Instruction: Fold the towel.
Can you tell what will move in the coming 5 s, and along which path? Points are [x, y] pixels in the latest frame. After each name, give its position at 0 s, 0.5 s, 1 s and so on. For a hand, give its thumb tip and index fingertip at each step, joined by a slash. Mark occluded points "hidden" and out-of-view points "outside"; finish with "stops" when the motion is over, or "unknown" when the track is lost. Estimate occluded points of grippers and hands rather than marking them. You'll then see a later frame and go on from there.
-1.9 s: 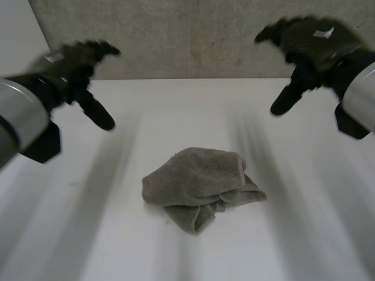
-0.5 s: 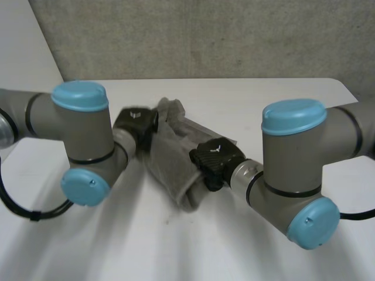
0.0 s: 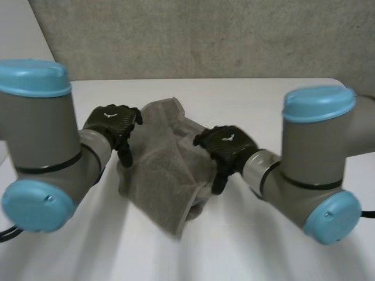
gray towel: [170, 163] [172, 163] [172, 162] [154, 170] [162, 142] [201, 98] [200, 146] [208, 127] [232, 117] [231, 127] [234, 129]
left robot hand: [127, 165]/[141, 123] [183, 212]/[193, 159] [162, 193]/[163, 179] [122, 139]/[132, 126] [121, 100]/[132, 92] [146, 83]/[161, 69] [163, 190]/[187, 156] [170, 203]/[176, 152] [164, 172]/[163, 146] [167, 180]/[163, 142] [194, 189]/[184, 143]
right robot hand: [216, 191]/[195, 144] [253, 181]/[234, 134] [236, 182]/[215, 139] [207, 172]/[189, 135] [216, 100]/[206, 85] [265, 74]/[253, 56] [279, 149]/[266, 133] [278, 86]/[267, 71] [283, 42]/[271, 23] [280, 57]/[268, 40] [277, 67]/[266, 52]

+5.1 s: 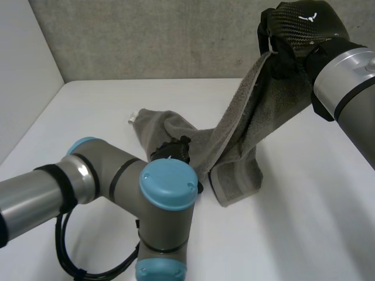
gray towel: [236, 129] [217, 145] [197, 133] [182, 91] [175, 138] [175, 142] [175, 147] [175, 152] [177, 158] [179, 163] [181, 156]
left robot hand: [200, 190]/[189, 143] [159, 174]/[154, 148] [125, 124]/[125, 110] [113, 81]/[121, 65] [118, 166]/[132, 146] [111, 179]/[120, 154] [103, 192]/[108, 162] [94, 201]/[99, 171] [83, 204]/[92, 179] [71, 207]/[86, 187] [81, 198]/[93, 180]
right robot hand: [277, 68]/[265, 53] [267, 117]/[254, 100] [263, 110]/[251, 94] [275, 72]/[262, 58] [267, 165]/[252, 147] [272, 169]/[259, 153] [277, 174]/[267, 159] [284, 180]/[273, 165] [295, 189]/[277, 172] [305, 197]/[281, 179] [296, 189]/[273, 171]

